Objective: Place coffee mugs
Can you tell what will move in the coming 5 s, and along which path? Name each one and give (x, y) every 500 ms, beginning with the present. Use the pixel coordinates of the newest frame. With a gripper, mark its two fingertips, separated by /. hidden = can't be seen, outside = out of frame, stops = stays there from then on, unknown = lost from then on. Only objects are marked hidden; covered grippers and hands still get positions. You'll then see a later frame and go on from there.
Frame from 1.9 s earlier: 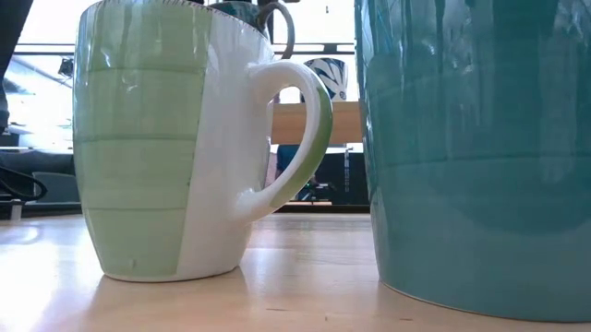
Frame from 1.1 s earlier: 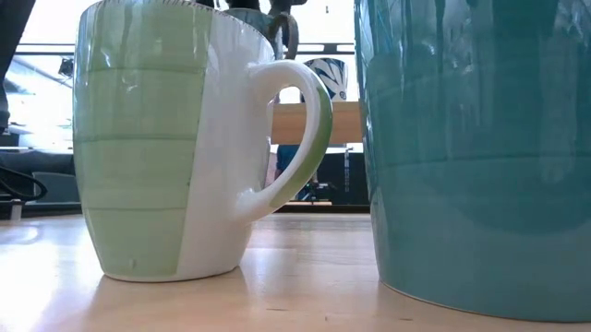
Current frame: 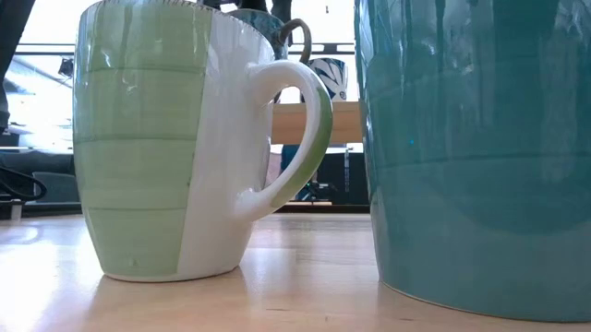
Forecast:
left gripper: (268, 39)/(290, 44) (266, 39)/(287, 43) (266, 42)/(289, 46) (260, 41)/(294, 45) (251, 37)/(295, 39) (229, 18)/(283, 17) (217, 6)/(272, 7) (230, 18)/(280, 17) (256, 37)/(294, 33) (271, 44)/(289, 49) (261, 43)/(278, 46)

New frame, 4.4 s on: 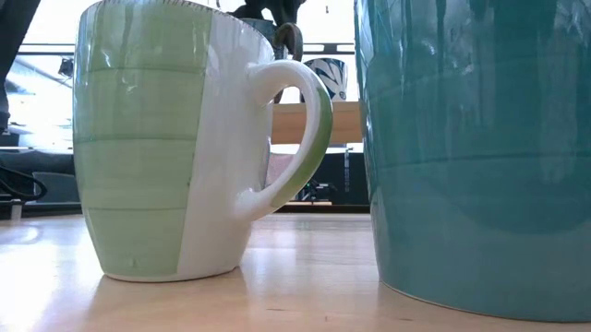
dark teal glazed mug: (253, 61) (251, 60) (250, 60) (248, 59) hidden (236, 63) stops
left gripper: (273, 44)/(292, 50) (263, 43)/(280, 47) (252, 42)/(268, 43) (241, 41)/(256, 41) (227, 41)/(241, 41) (222, 39)/(236, 39) (217, 36)/(234, 35) (211, 30)/(230, 28) (210, 23)/(234, 20) (232, 9)/(265, 10) (248, 7)/(285, 20)

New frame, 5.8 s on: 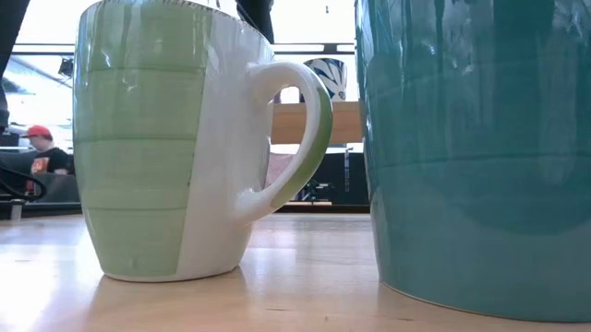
left gripper: (248, 39)/(272, 44) (245, 6)/(279, 19) outside outside outside outside outside outside outside outside outside

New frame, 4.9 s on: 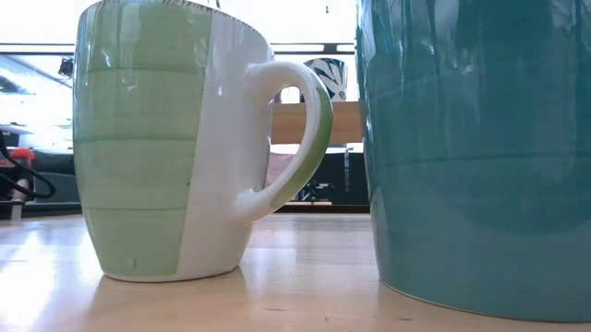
yellow mug: hidden hidden (307, 29) (309, 56) (309, 60) (307, 63) (303, 66) stops
right gripper: outside outside outside (317, 37)/(314, 33) (316, 39)/(313, 35) (314, 38)/(309, 37) (312, 34)/(303, 39) (300, 30)/(295, 35) (346, 52)/(333, 40) (373, 68)/(358, 58) (368, 88)/(351, 87)

